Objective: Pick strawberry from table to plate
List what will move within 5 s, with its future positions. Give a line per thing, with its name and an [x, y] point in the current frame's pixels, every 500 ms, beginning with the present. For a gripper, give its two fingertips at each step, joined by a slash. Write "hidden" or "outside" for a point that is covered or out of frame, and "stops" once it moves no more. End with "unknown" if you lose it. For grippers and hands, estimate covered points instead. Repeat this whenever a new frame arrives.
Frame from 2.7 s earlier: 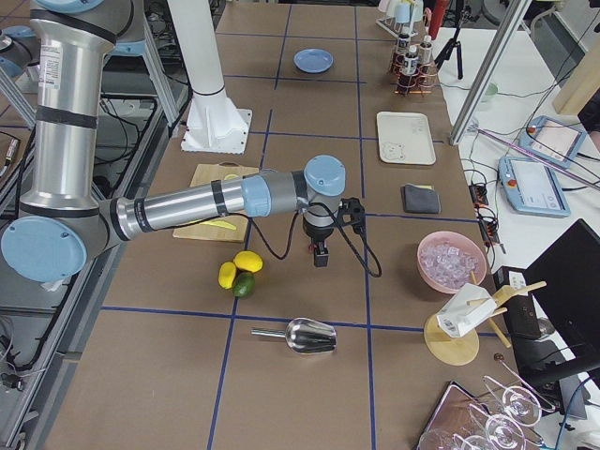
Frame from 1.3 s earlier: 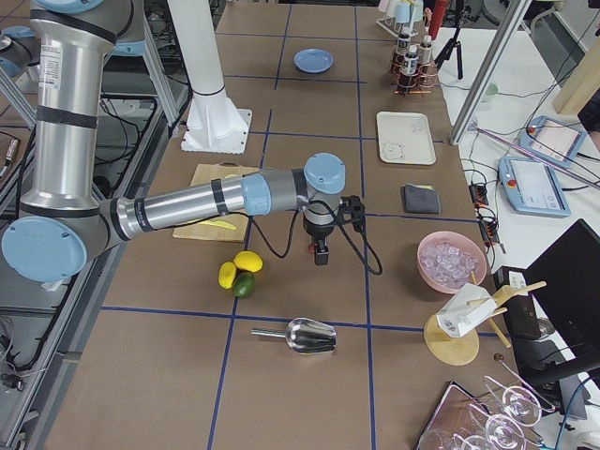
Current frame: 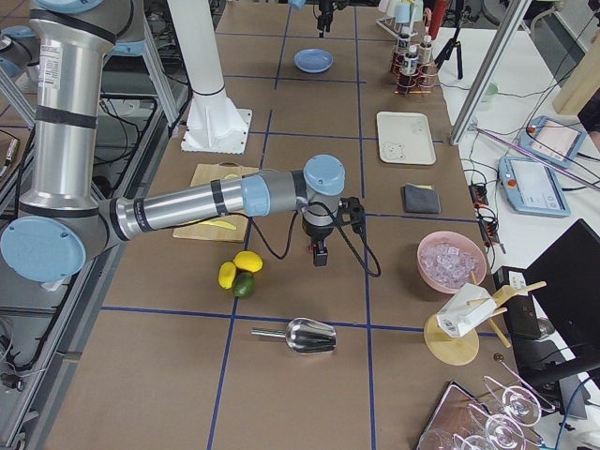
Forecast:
blue plate: [313, 61] [313, 61] [313, 61] [313, 61] [315, 62] [325, 71] [323, 95] [315, 126] [315, 130] stops
robot's left gripper: [335, 19]/[328, 24] [331, 32]/[324, 38] [330, 35]/[324, 42] [329, 38]/[324, 43] [327, 42]/[325, 44] [335, 48]/[335, 49] [332, 82]/[332, 83] [321, 112]/[321, 112] [321, 113]/[321, 113] [328, 107]/[328, 111] [332, 95]/[332, 99]
robot's right gripper: [313, 233]/[317, 262] [313, 233]/[318, 261] [313, 232]/[318, 261] [313, 232]/[318, 261] [313, 232]/[318, 261] [313, 231]/[318, 259] [313, 231]/[318, 259] [313, 230]/[318, 259] [313, 228]/[317, 257] [311, 221]/[314, 250] [310, 204]/[309, 228]

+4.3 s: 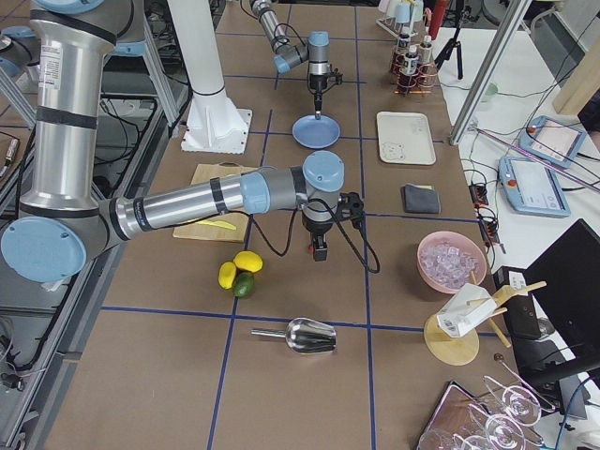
red strawberry: [312, 248] [312, 248] [312, 248] hidden hidden hidden [314, 244] [316, 220] [319, 176] [317, 157] [315, 137]
robot's left gripper: [325, 111]/[325, 113] [330, 99]/[330, 103] [332, 92]/[332, 97] [332, 91]/[332, 96] [332, 92]/[332, 97] [332, 92]/[332, 97] [332, 92]/[332, 97] [332, 92]/[332, 97] [332, 90]/[332, 95] [332, 82]/[333, 86] [332, 80]/[333, 84]
robot's right gripper: [313, 227]/[317, 256] [310, 208]/[311, 234] [310, 212]/[309, 235] [312, 228]/[311, 250] [314, 234]/[313, 255] [314, 237]/[313, 255] [314, 243]/[314, 252] [319, 215]/[318, 222] [319, 148]/[317, 154] [322, 121]/[319, 127] [317, 126]/[315, 132]

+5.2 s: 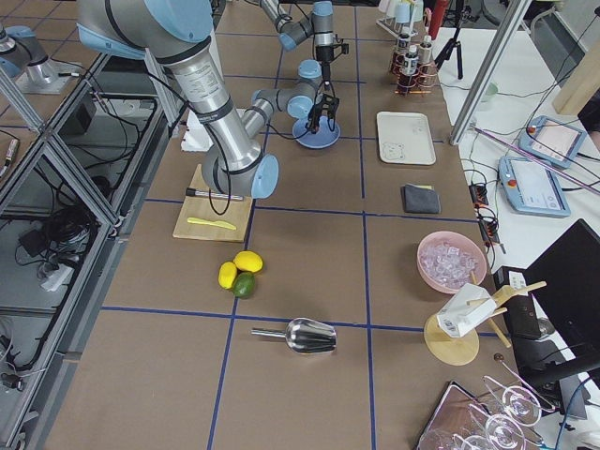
robot's left gripper: [332, 80]/[333, 84] [332, 80]/[333, 84] [332, 81]/[333, 85] [332, 81]/[333, 85] [332, 80]/[333, 84] [335, 71]/[336, 76] [337, 35]/[333, 42] [339, 4]/[332, 12] outside outside outside
robot's right gripper: [316, 128]/[314, 133] [316, 130]/[313, 135] [316, 132]/[313, 137] [317, 130]/[313, 138] [319, 123]/[312, 139] [327, 139]/[320, 157] [334, 187]/[332, 209] [332, 230]/[334, 256] [324, 251]/[328, 280] [318, 253]/[321, 283] [316, 252]/[319, 282]

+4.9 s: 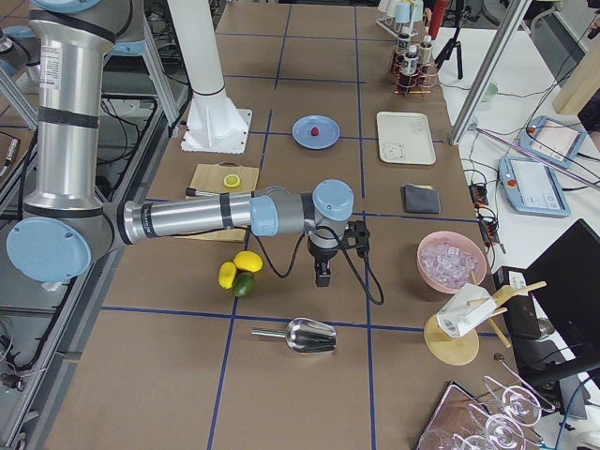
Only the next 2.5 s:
robot's right gripper: [317, 252]/[320, 281] [309, 257]/[314, 287] [306, 260]/[312, 289] [307, 259]/[313, 289] stops

